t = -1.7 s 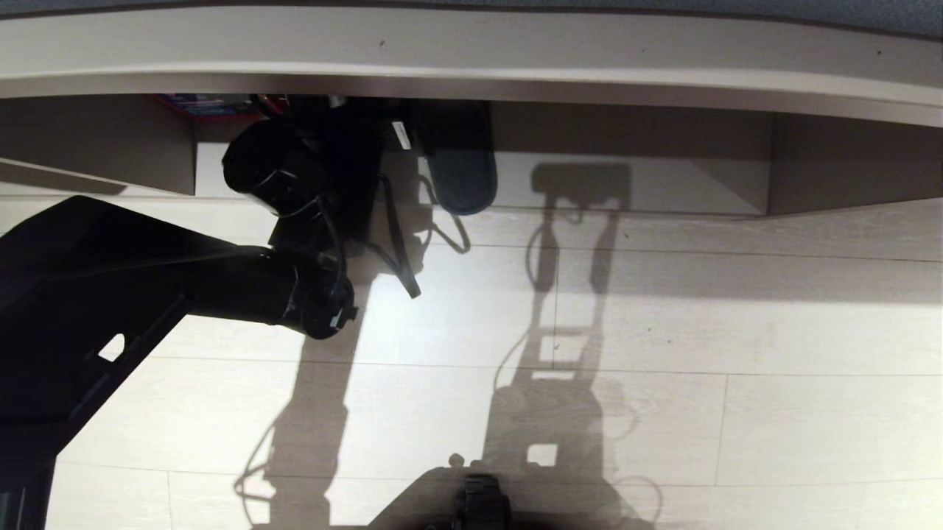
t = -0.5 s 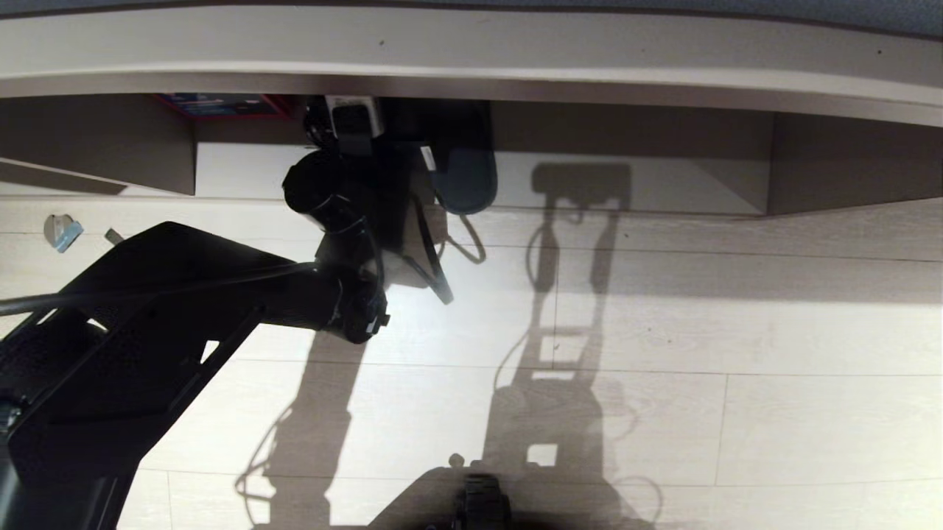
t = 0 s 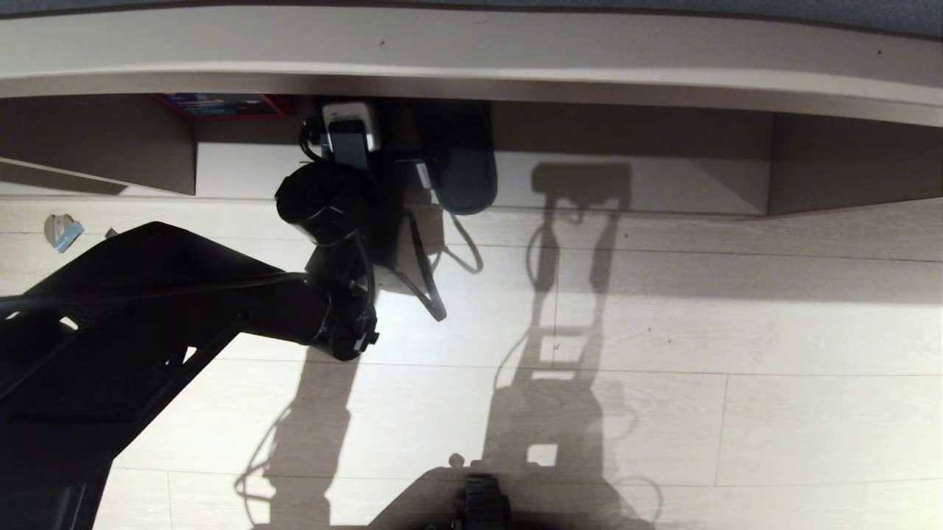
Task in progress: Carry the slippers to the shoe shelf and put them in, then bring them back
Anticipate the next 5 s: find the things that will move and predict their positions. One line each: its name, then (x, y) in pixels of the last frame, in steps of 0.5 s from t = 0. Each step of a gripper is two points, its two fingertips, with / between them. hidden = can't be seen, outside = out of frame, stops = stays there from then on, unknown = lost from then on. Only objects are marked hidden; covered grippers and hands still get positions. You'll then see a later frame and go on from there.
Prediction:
dark slipper: (357, 143) (357, 143) (357, 143) (357, 143) (357, 143) (357, 143) (357, 143) (357, 143) (357, 143) (361, 151) (366, 160)
robot's left gripper: (358, 118)/(438, 114) (342, 121)/(425, 118) (309, 135)/(398, 133) (277, 205)/(367, 207) (203, 191)/(286, 192) (138, 249)/(142, 249) outside outside outside outside outside

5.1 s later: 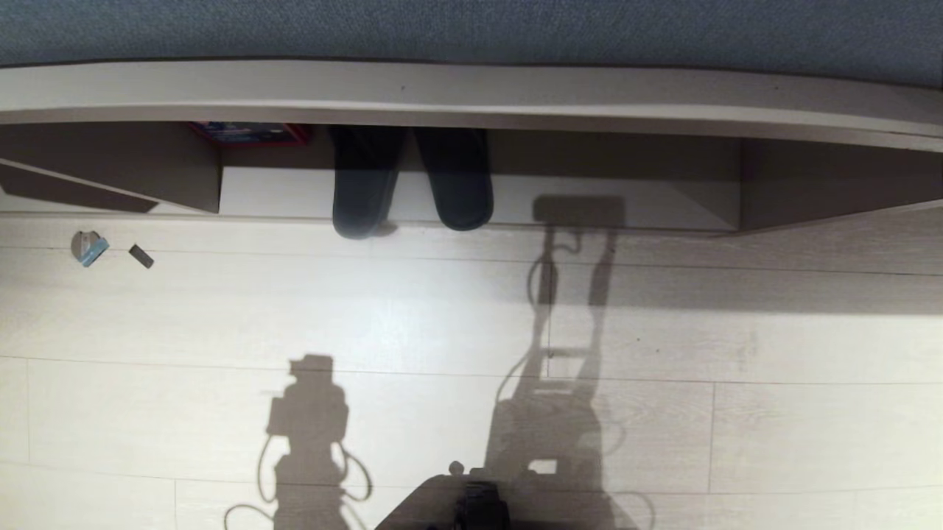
dark slipper: (367, 162) (379, 190) (387, 219) (394, 244) (399, 268) (403, 290) (406, 313) (409, 336) (411, 358) (412, 380) (414, 399)

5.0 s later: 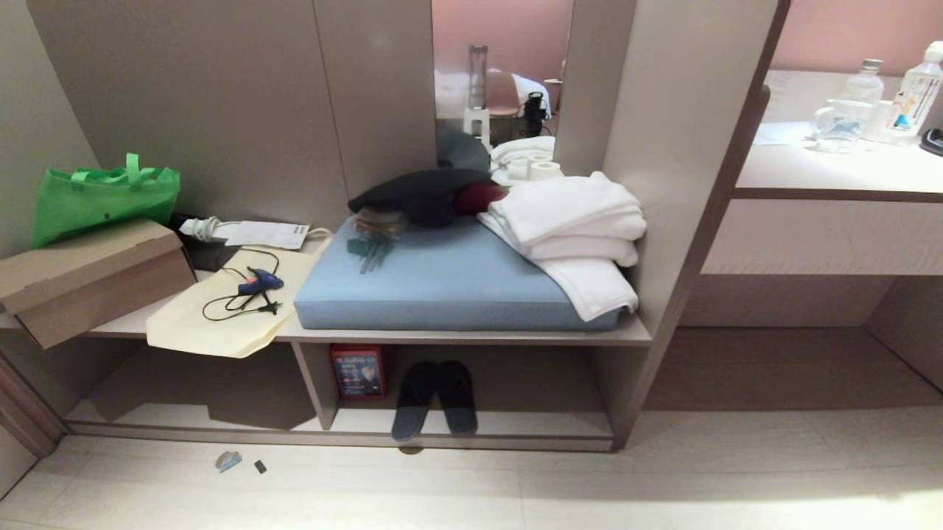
dark slipper: (414, 399) (414, 400) (414, 400) (413, 402) (413, 403) (413, 403) (413, 403) (419, 403) (435, 403) (467, 403) (497, 403)

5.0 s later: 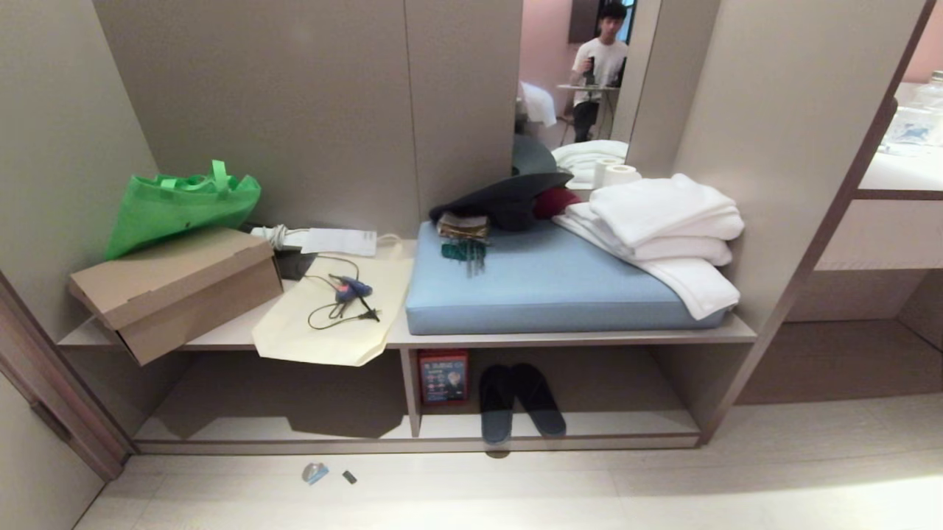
dark slipper: (497, 403) (502, 402) (503, 407) (506, 428) (510, 454) (511, 456) (507, 439) (505, 427) (505, 421) (506, 404) (508, 383)

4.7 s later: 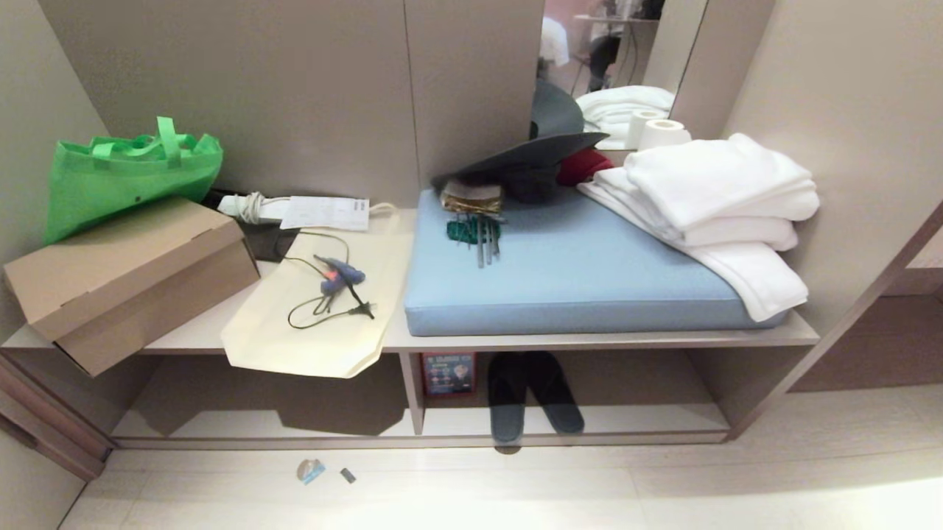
dark slipper: (507, 393) (509, 374) (511, 354) (513, 334) (517, 310) (520, 288) (526, 267) (532, 246) (539, 225) (547, 203) hidden

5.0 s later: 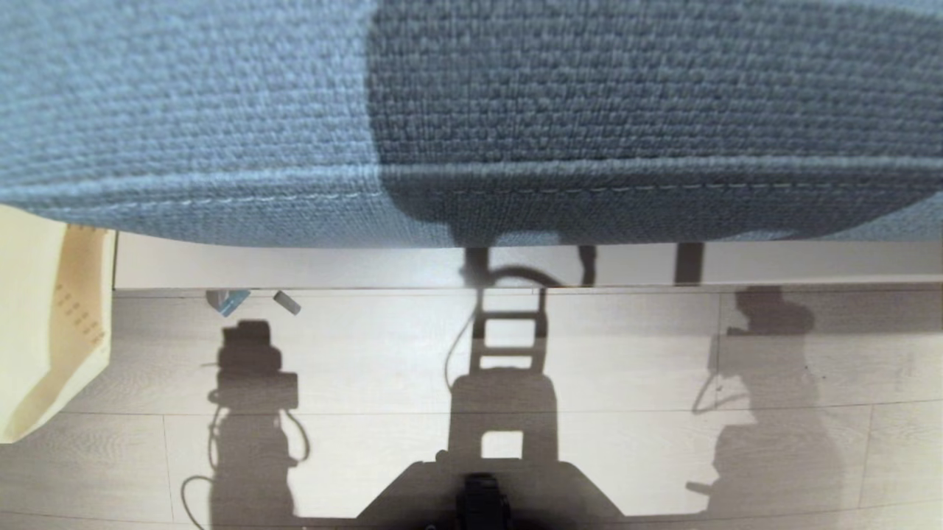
dark slipper: hidden hidden hidden hidden hidden hidden (554, 163) (556, 144) stops
robot's right gripper: outside (892, 444)/(894, 442) (762, 462)/(763, 460) (684, 426)/(685, 425) (670, 435)/(672, 434) (679, 426)/(682, 425) (686, 391)/(689, 390) (694, 312)/(696, 312) (670, 225)/(672, 225) (605, 182)/(655, 178) (582, 146)/(657, 141)

